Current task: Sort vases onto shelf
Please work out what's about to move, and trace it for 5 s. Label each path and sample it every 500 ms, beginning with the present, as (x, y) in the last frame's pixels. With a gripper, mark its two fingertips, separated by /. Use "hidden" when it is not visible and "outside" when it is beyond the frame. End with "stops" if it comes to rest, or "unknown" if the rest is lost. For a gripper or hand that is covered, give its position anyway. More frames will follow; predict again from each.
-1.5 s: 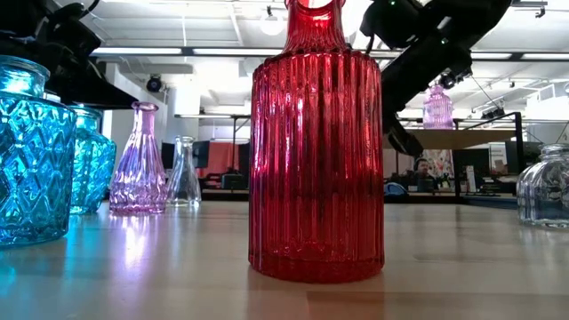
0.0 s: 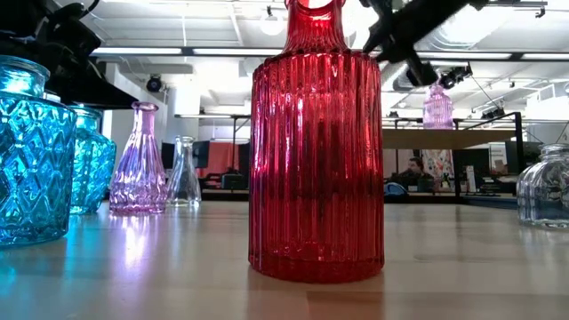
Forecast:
small red patterned vase: hidden hidden (383, 80) (389, 88) (394, 96) (399, 104) (402, 109) stops
robot's right gripper: (350, 70)/(350, 70) (372, 48)/(372, 48) (389, 58)/(389, 58) (400, 70)/(400, 70) (400, 77)/(400, 77) (407, 86)/(407, 86) (407, 95)/(407, 95) (411, 96)/(411, 96) (411, 96)/(411, 96) (409, 99)/(411, 100) (406, 100)/(407, 101)

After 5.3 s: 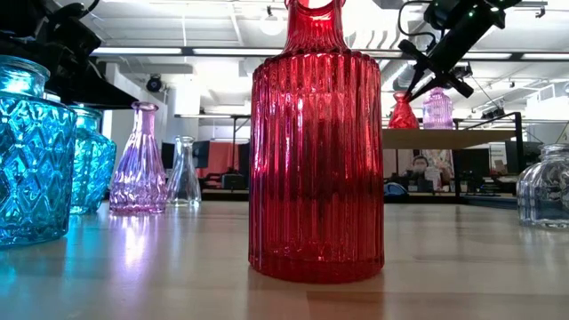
robot's right gripper: (405, 99)/(407, 101) (404, 97)/(406, 99) (406, 96)/(410, 99) (408, 84)/(413, 88) (429, 79)/(434, 82) (433, 91)/(438, 94) (434, 93)/(439, 96) (438, 94)/(443, 97) (430, 78)/(434, 81) (447, 35)/(451, 39) (455, 32)/(458, 35)

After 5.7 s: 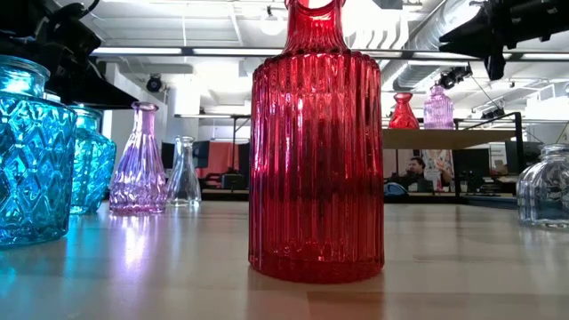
robot's left gripper: (141, 106)/(138, 104) (141, 106)/(138, 104) (142, 105)/(138, 106) (146, 61)/(140, 62) (144, 10)/(142, 4) (155, 19)/(153, 12) (169, 11)/(167, 2) (161, 5)/outside (134, 38)/(135, 24) (140, 51)/(142, 38) (131, 58)/(135, 45)
robot's right gripper: (438, 44)/(438, 50) (425, 72)/(425, 77) (422, 73)/(422, 79) (422, 74)/(422, 80) stops

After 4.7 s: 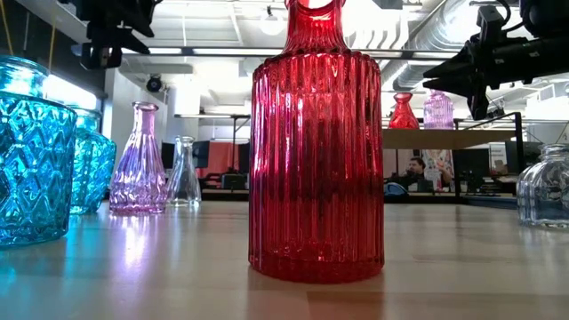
blue textured glass vase: (84, 161) (84, 161) (84, 161) (84, 161) (84, 161) (85, 161) (87, 162) (89, 161) (84, 158) (75, 150) (77, 124)
robot's left gripper: (148, 54)/(151, 41) (111, 51)/(115, 36) (86, 79)/(92, 68) (89, 102)/(95, 93) (84, 111)/(90, 105) (87, 120)/(93, 114) (88, 128)/(93, 123) (92, 127)/(94, 125) (83, 122)/(84, 120) (72, 112)/(73, 111) (64, 97)/(65, 95)

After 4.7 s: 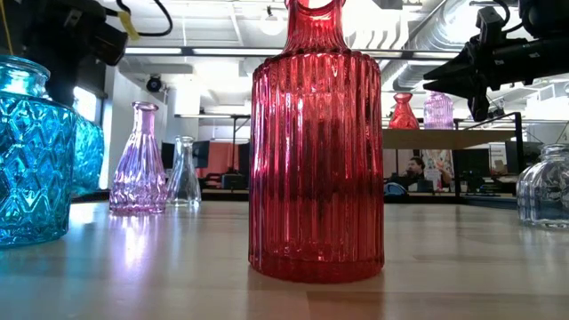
blue textured glass vase: (71, 147) (81, 108) (102, 72) (140, 52) (173, 41) (209, 44) (245, 46) (262, 31) (272, 22) stops
robot's left gripper: (67, 108)/(68, 107) (64, 85)/(65, 83) (96, 38)/(97, 35) (132, 24)/(133, 21) (163, 11)/(164, 8) (202, 15)/(203, 12) (233, 17)/(234, 15) (246, 10)/(247, 8) (257, 3)/(258, 0) stops
robot's right gripper: (423, 80)/(423, 86) (423, 80)/(423, 86) (423, 80)/(423, 86) (423, 80)/(423, 86) (423, 80)/(423, 86) (423, 80)/(423, 86) (423, 80)/(423, 86) (423, 80)/(423, 86) (423, 80)/(423, 86) (427, 62)/(425, 90) (450, 35)/(432, 83)

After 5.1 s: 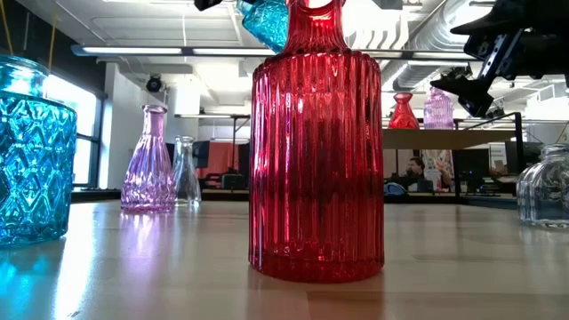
robot's right gripper: (449, 35)/(432, 83) (429, 51)/(427, 96) (431, 26)/(423, 74) (425, 23)/(418, 68) outside/(413, 6) outside outside outside outside/(313, 11) outside/(305, 20) (283, 5)/(290, 30)

